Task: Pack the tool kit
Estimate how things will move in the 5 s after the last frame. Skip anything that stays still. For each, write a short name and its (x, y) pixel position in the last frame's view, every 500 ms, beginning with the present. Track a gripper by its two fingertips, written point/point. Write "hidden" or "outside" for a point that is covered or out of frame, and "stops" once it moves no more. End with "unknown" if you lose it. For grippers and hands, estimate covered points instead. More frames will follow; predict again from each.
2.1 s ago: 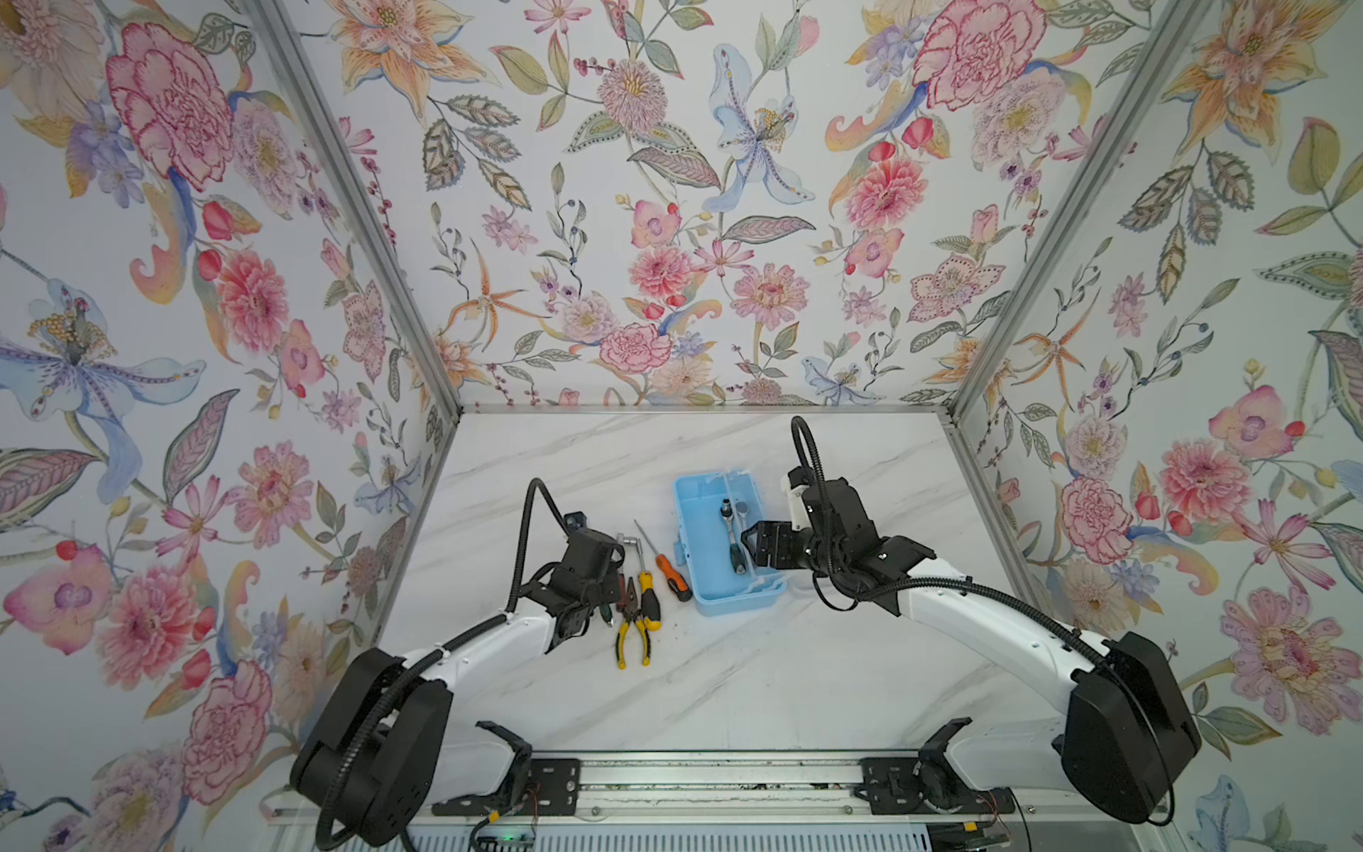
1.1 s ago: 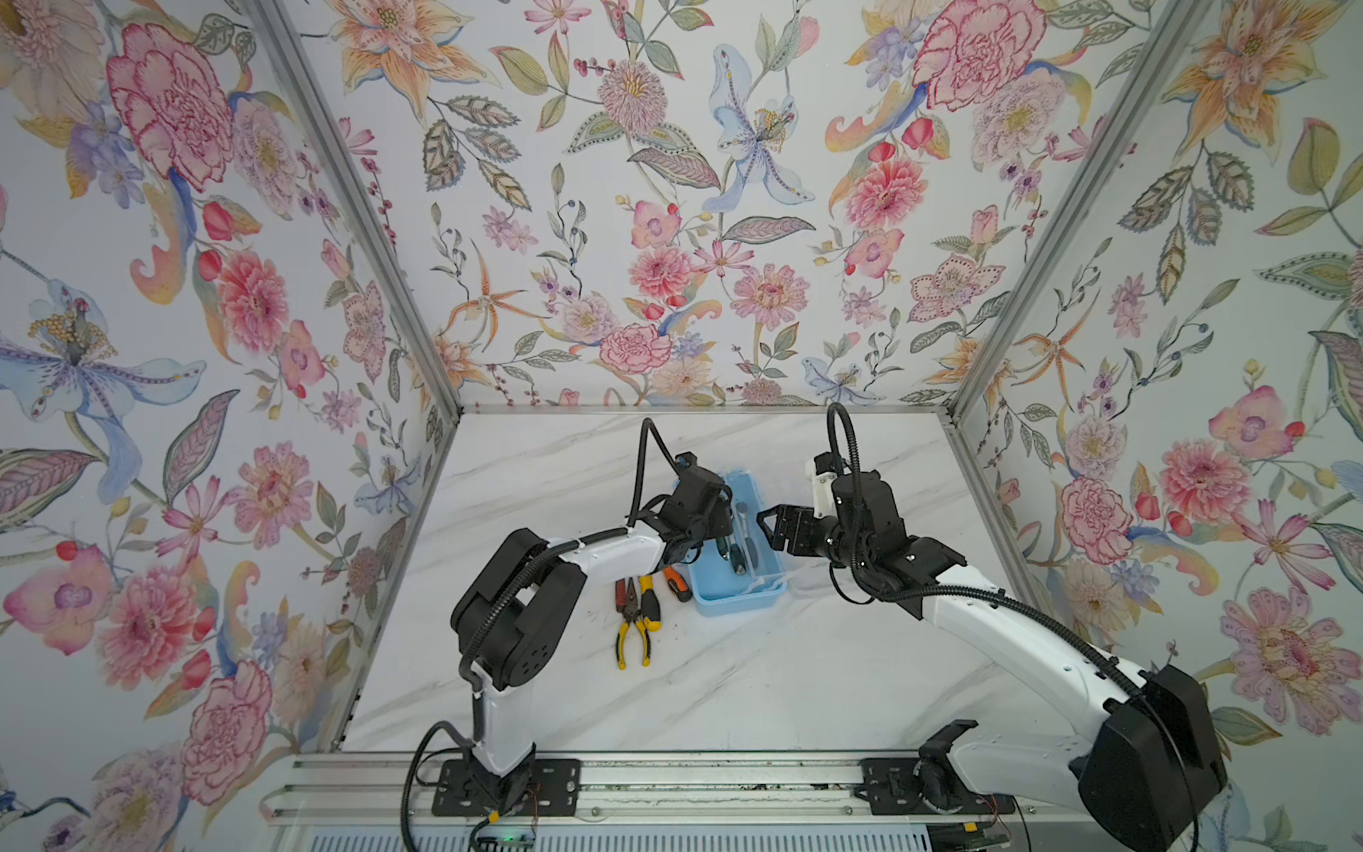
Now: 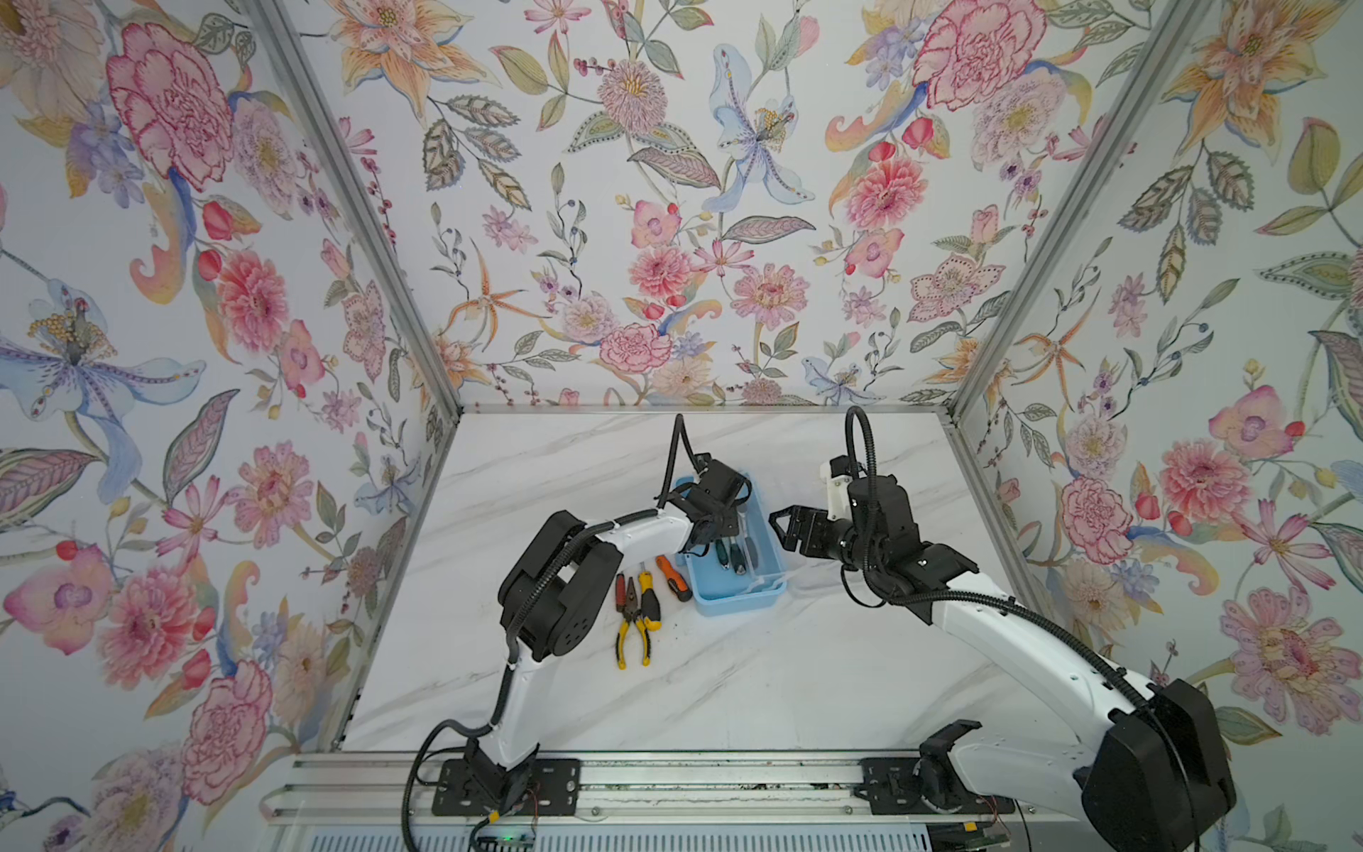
red-handled ratchet: (620, 579) (620, 579) (620, 579) (620, 579) (620, 579) (627, 567) (656, 542) (707, 538) (719, 535) (722, 529) (724, 524)
robot's left gripper: (712, 516)/(718, 516) (706, 500)/(718, 500) (615, 538)/(629, 537) (610, 551)/(623, 550) (615, 559)/(622, 558) (614, 558)/(619, 557) (664, 510)/(669, 509) (708, 520)/(713, 519) (714, 518)/(719, 517) (716, 509)/(721, 507) (710, 500)/(722, 495)
robot's right gripper: (772, 517)/(808, 522) (771, 514)/(807, 518) (749, 524)/(785, 526) (744, 523)/(780, 524) (743, 521)/(780, 523) (743, 521)/(780, 523) (745, 519)/(782, 520) (755, 518)/(792, 521) (772, 520)/(808, 525) stops

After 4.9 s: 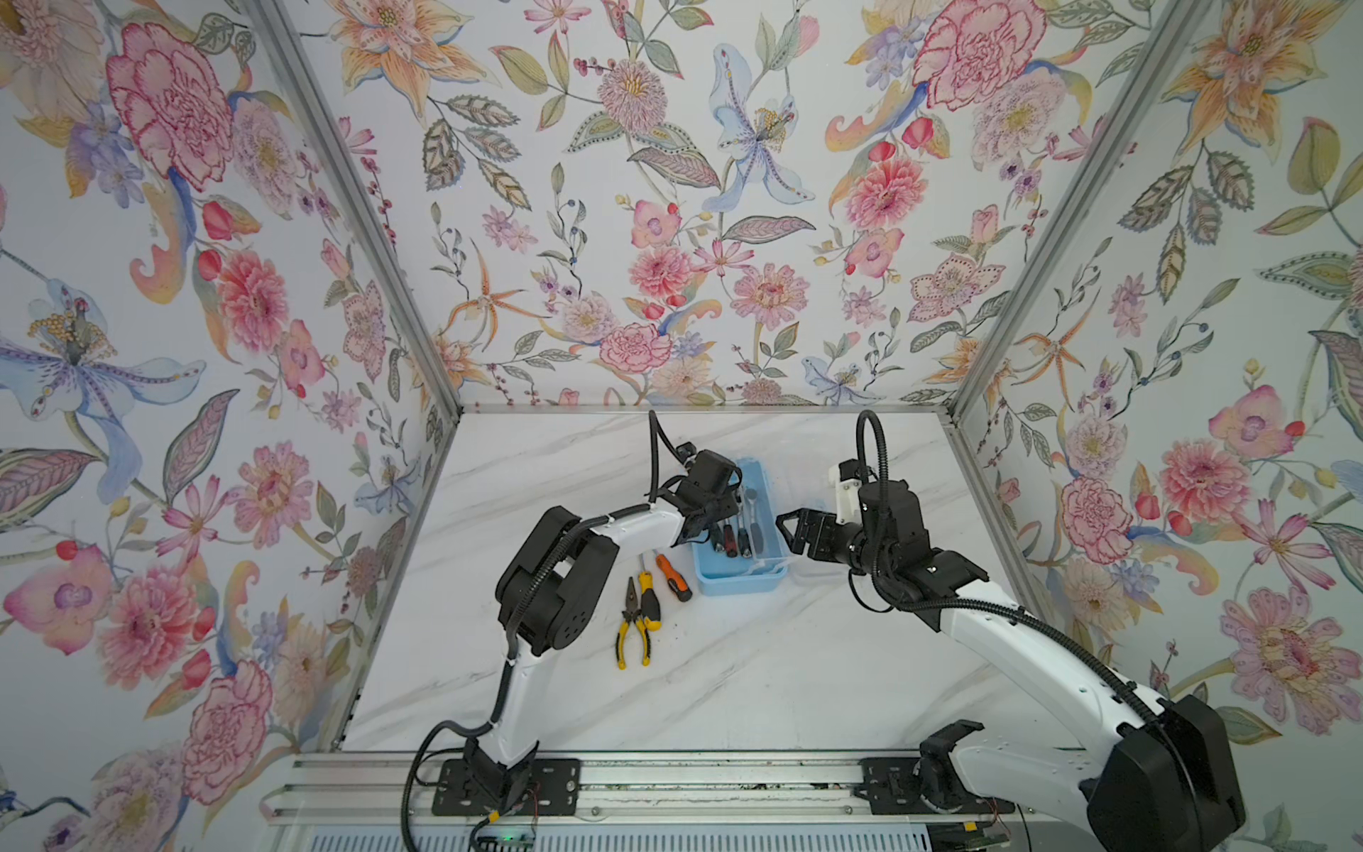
yellow and black pliers: (633, 626) (633, 626) (633, 626) (633, 626) (633, 626) (633, 626) (633, 626) (635, 619) (639, 596) (673, 524) (739, 494)
robot's left gripper: (711, 501)/(723, 496) (706, 480)/(721, 477) (657, 515)/(674, 514) (622, 564)/(640, 563) (595, 613)/(615, 613) (607, 638)/(626, 638) (614, 639)/(626, 639) (619, 631)/(624, 631) (612, 611)/(618, 611) (656, 543)/(662, 544) (730, 503)/(736, 503)
robot's right gripper: (778, 520)/(814, 525) (778, 517)/(814, 523) (754, 520)/(790, 519) (713, 564)/(749, 555) (706, 574)/(743, 564) (705, 573)/(742, 564) (707, 575)/(743, 567) (709, 577)/(745, 569) (710, 575)/(747, 568) (748, 535)/(786, 535) (784, 523)/(822, 528)

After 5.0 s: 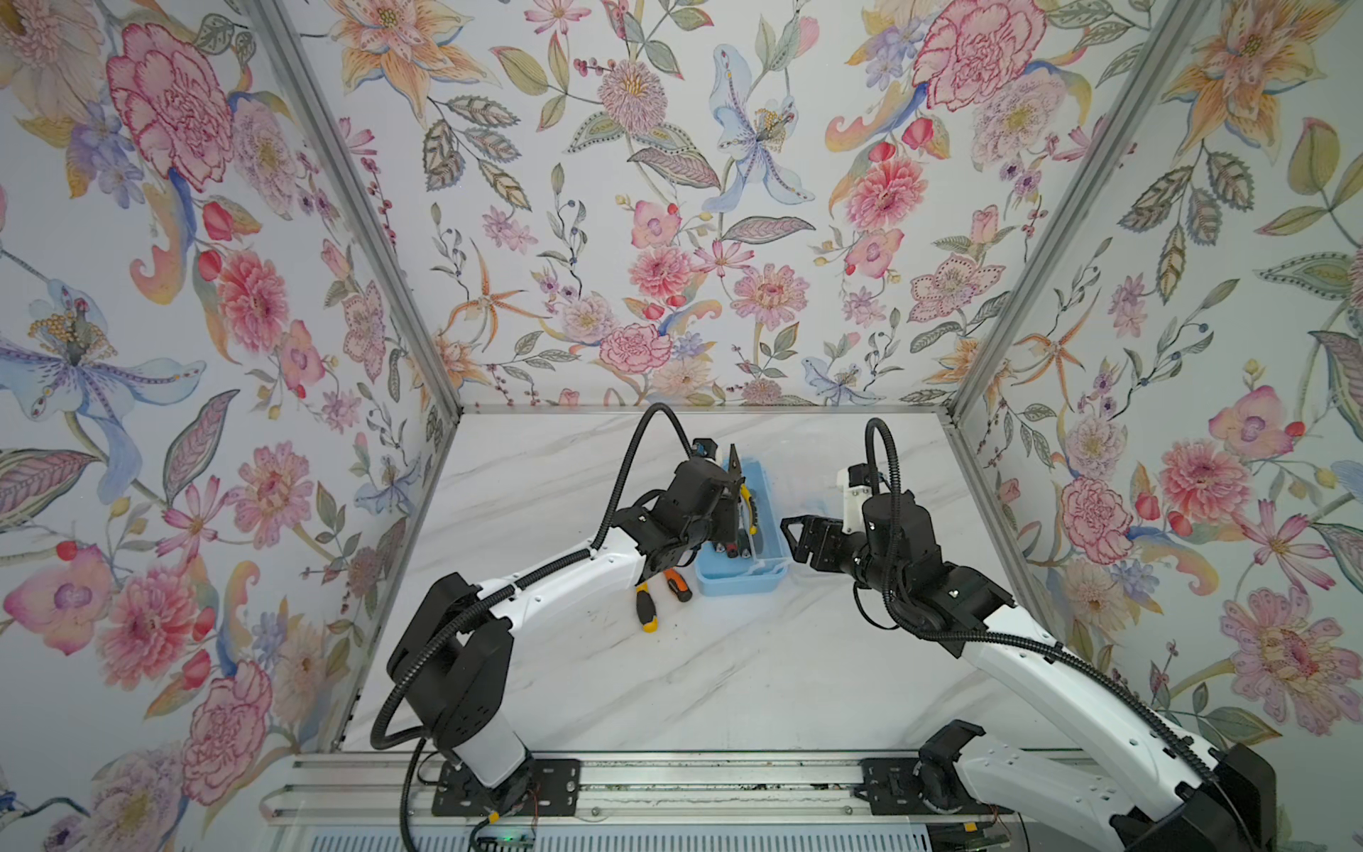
yellow and black pliers: (737, 494) (762, 498) (773, 496) (775, 498) (776, 502) (777, 507) (777, 507) hidden (777, 507) stops
robot's left gripper: (726, 505)/(732, 505) (753, 510)/(758, 510) (764, 506)/(769, 506) (763, 509)/(768, 510) (760, 506)/(775, 507) (720, 506)/(735, 507) (634, 567)/(655, 568) (622, 589)/(643, 589) (585, 599)/(600, 594) stops
robot's right gripper: (783, 523)/(821, 527) (793, 530)/(831, 536) (800, 532)/(838, 538) (801, 532)/(839, 539) (800, 533)/(838, 540) (770, 545)/(808, 544) (737, 566)/(778, 559) (715, 551)/(756, 540) (633, 581)/(666, 563) (626, 591)/(650, 578) (628, 594)/(647, 583)

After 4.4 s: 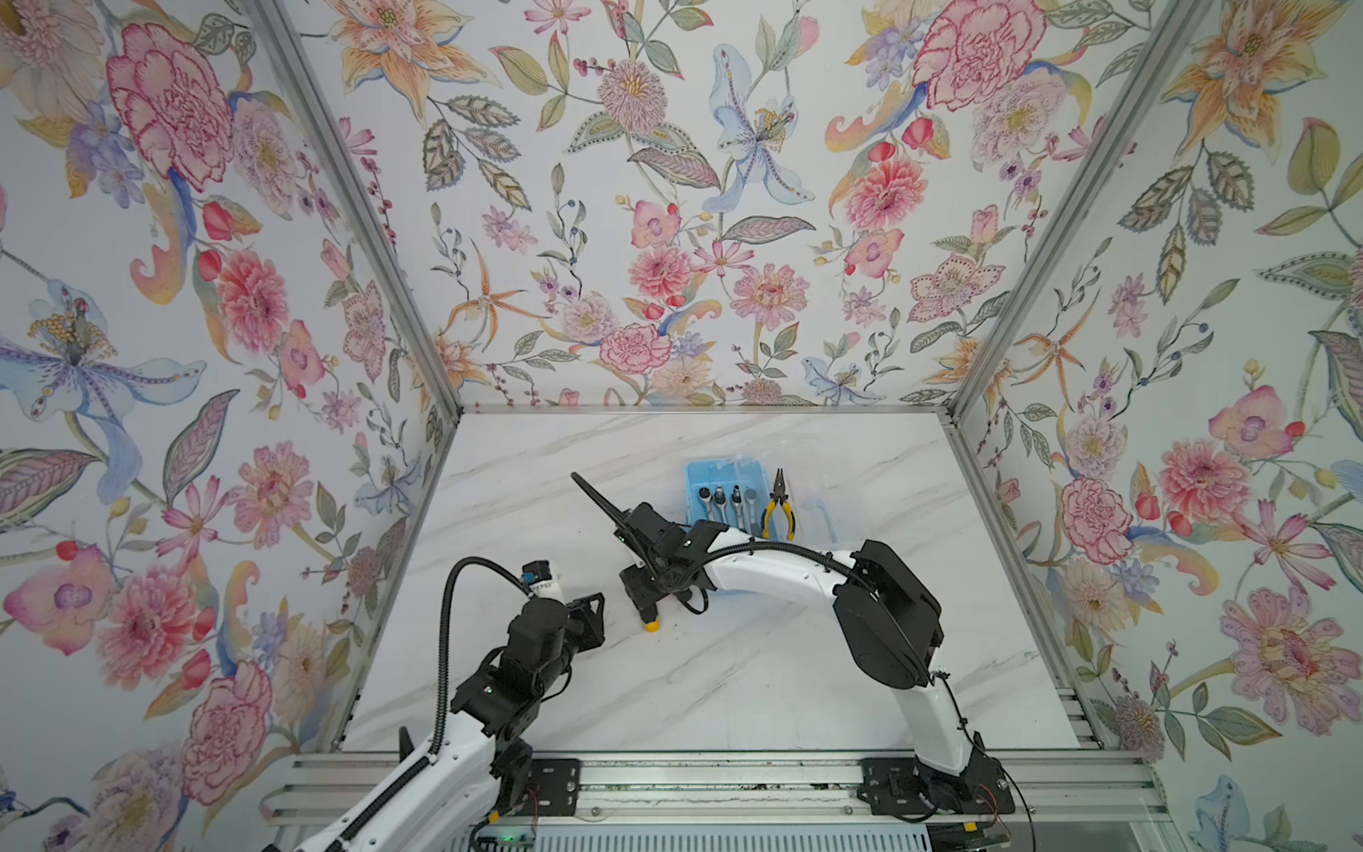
yellow and black screwdriver: (645, 590) (647, 589) (649, 588) (673, 552) (790, 501) (824, 492) (815, 500) stops
robot's left gripper: (588, 601)/(601, 597) (588, 606)/(601, 602) (588, 606)/(600, 602) (590, 593)/(604, 589) (634, 547)/(653, 543) (650, 546)/(669, 542) (650, 549)/(670, 546) (647, 555)/(668, 552) (627, 566)/(645, 563) (612, 585)/(629, 582) (613, 590)/(630, 586)
robot's right gripper: (628, 591)/(652, 578) (629, 595)/(648, 583) (633, 590)/(642, 584) (644, 529)/(655, 524) (796, 479)/(808, 476) (813, 486)/(824, 485) (804, 496)/(814, 495) (798, 503)/(824, 499) (705, 498)/(733, 485) (650, 559)/(672, 542) (651, 564)/(670, 549)

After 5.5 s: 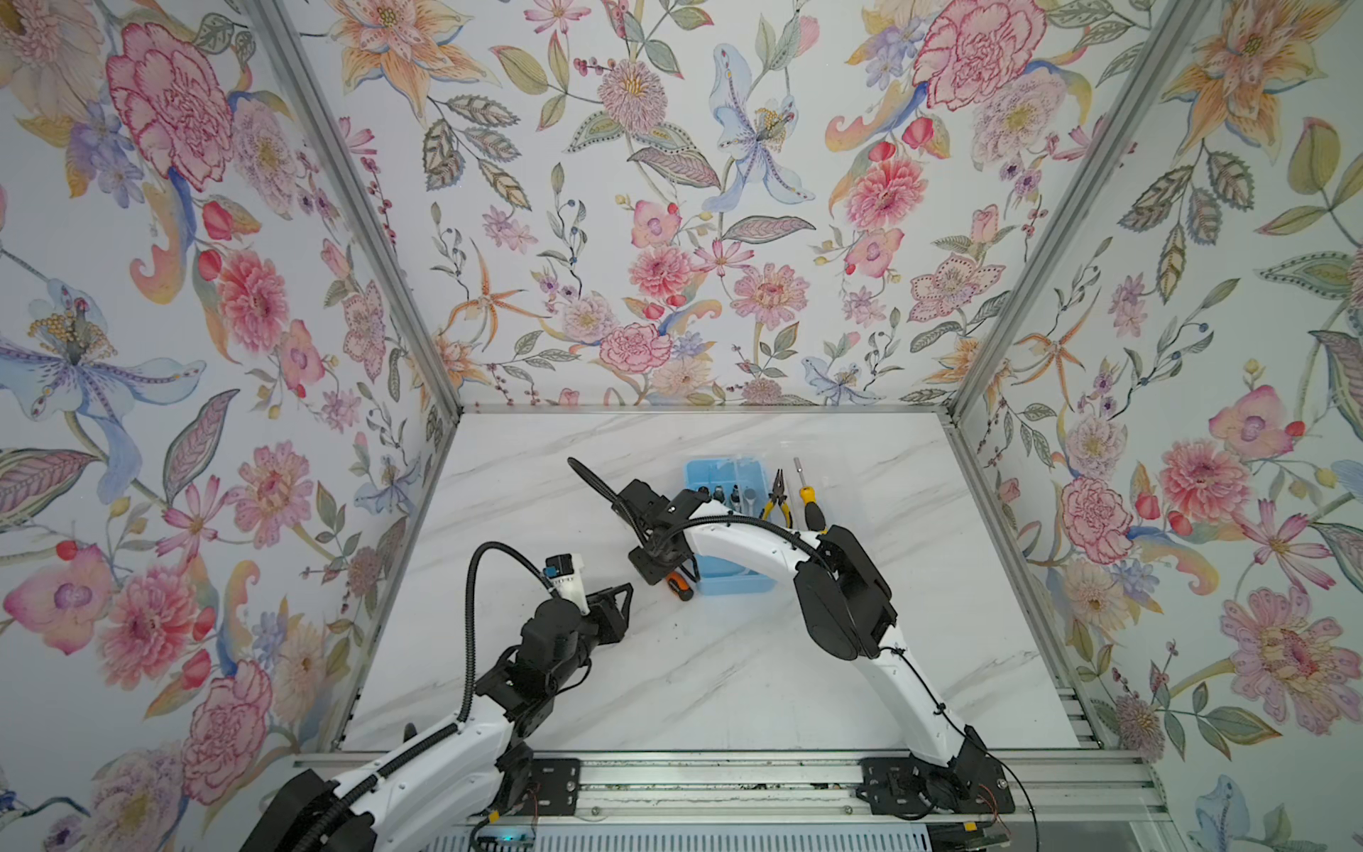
orange and black screwdriver: (667, 564) (663, 568) (656, 560) (707, 495) (831, 483) (848, 504) stops
robot's left gripper: (614, 592)/(631, 588) (615, 591)/(631, 588) (621, 572)/(635, 570) (652, 508)/(669, 509) (699, 490)/(714, 491) (708, 491)/(722, 492) (705, 488)/(720, 488) (680, 475)/(695, 475) stops
robot's right gripper: (647, 570)/(664, 557) (654, 573)/(665, 565) (652, 567)/(659, 562) (682, 499)/(691, 494) (826, 488)/(837, 486) (844, 503)/(855, 502) (835, 505)/(846, 505) (842, 502)/(876, 506) (864, 544)/(895, 557) (869, 563)/(888, 575) (862, 564)/(872, 571)

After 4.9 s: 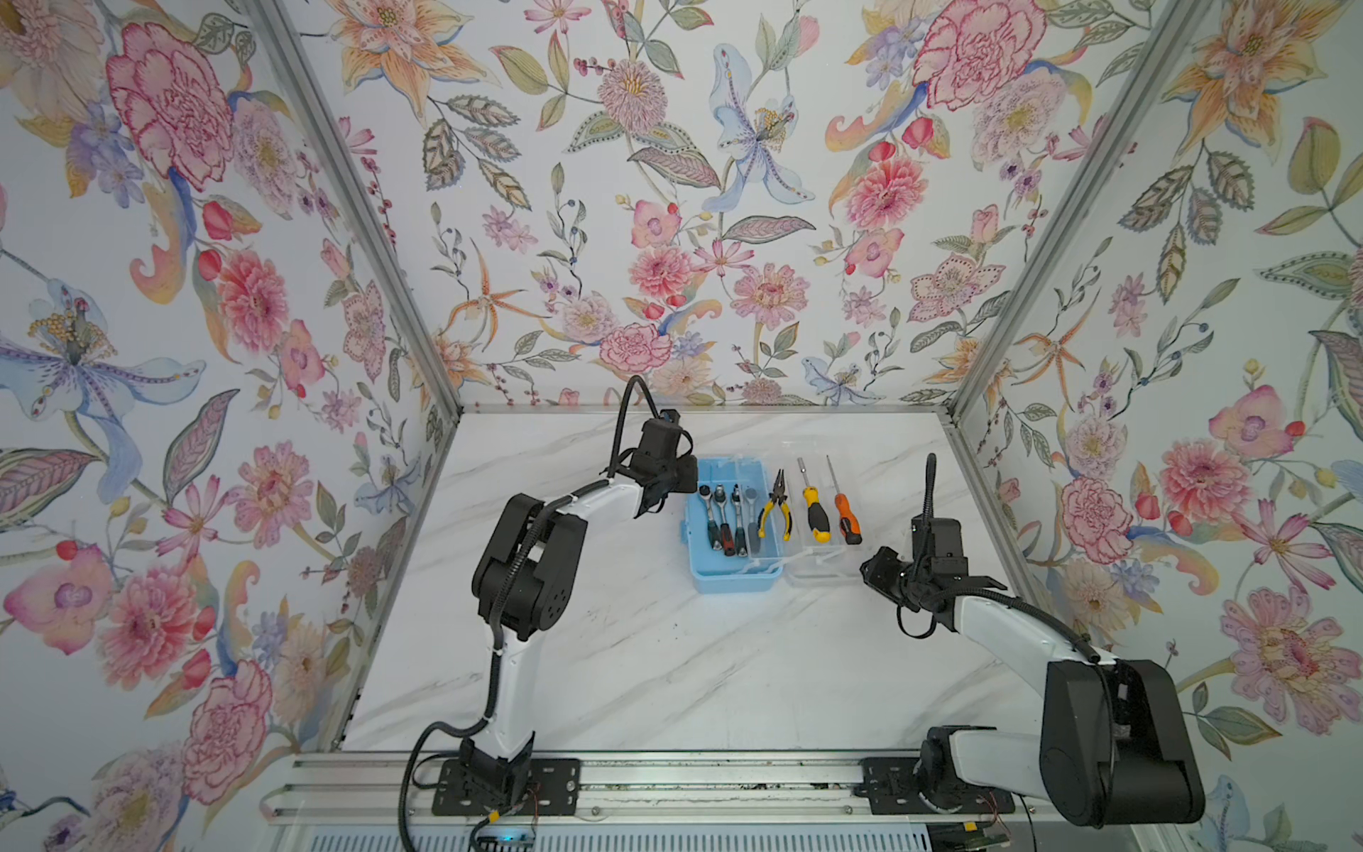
yellow and black screwdriver: (814, 503) (812, 503) (802, 498) (782, 490) (737, 503) (732, 507) (728, 512) stops
orange and black screwdriver: (841, 505) (840, 503) (831, 499) (814, 492) (767, 496) (763, 502) (759, 507) stops
robot's left gripper: (685, 468)/(690, 468) (688, 465)/(688, 465) (689, 472)/(689, 472) (689, 475)/(689, 475) (688, 482)/(688, 482) (689, 493)/(689, 493) (686, 507)/(686, 507) (676, 514)/(676, 514) (664, 526)/(673, 526) (659, 532)/(676, 534) (663, 547)/(683, 552)
robot's right gripper: (862, 567)/(874, 575) (861, 560)/(864, 562) (867, 544)/(871, 546) (857, 513)/(862, 514) (772, 487)/(783, 485) (734, 507)/(755, 502) (724, 501)/(743, 499) (722, 520)/(735, 519) (728, 546)/(741, 545) (749, 474)/(774, 477) (727, 413)/(753, 415)

